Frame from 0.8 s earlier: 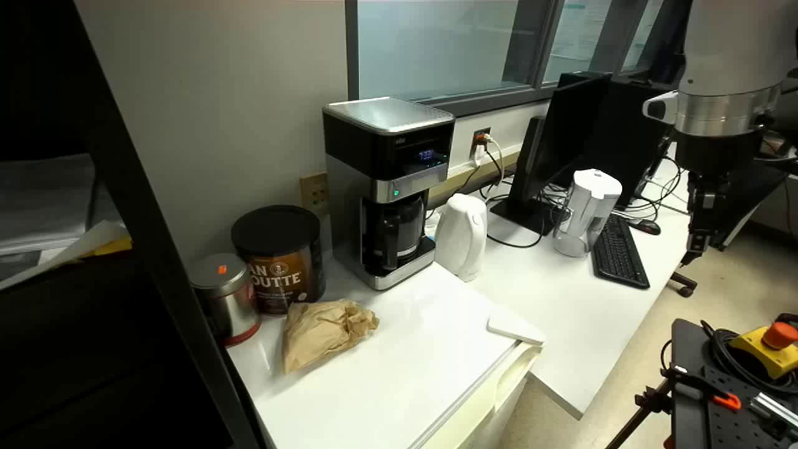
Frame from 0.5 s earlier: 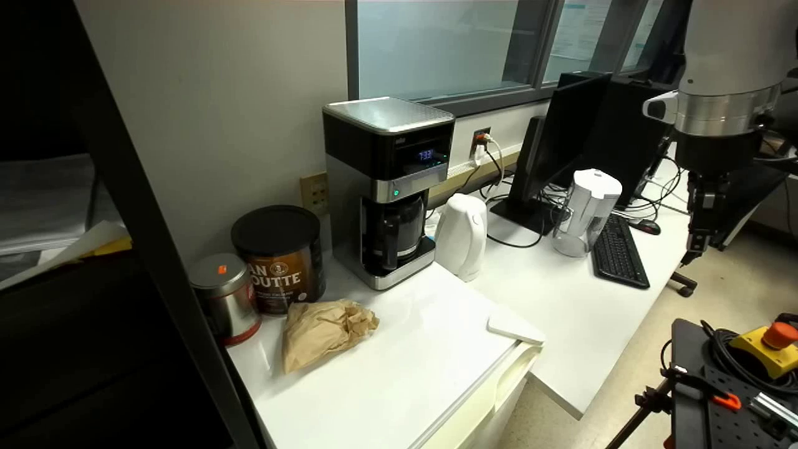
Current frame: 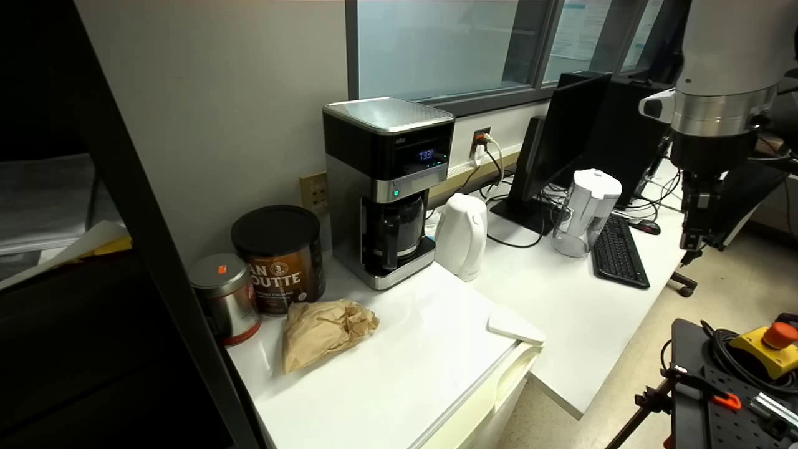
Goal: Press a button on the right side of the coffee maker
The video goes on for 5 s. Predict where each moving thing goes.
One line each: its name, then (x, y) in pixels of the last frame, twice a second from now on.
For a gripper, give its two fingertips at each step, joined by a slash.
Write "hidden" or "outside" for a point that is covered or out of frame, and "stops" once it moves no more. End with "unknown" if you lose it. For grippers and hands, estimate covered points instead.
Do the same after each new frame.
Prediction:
gripper: (690, 213)/(688, 247) (626, 193)/(628, 230) (566, 184)/(568, 206) (535, 182)/(535, 182) (507, 167)/(507, 168) (478, 169)/(478, 170) (458, 173)/(458, 173) (446, 173)/(446, 174) (442, 174)/(442, 175) (442, 178)/(442, 179) (454, 181)/(454, 181)

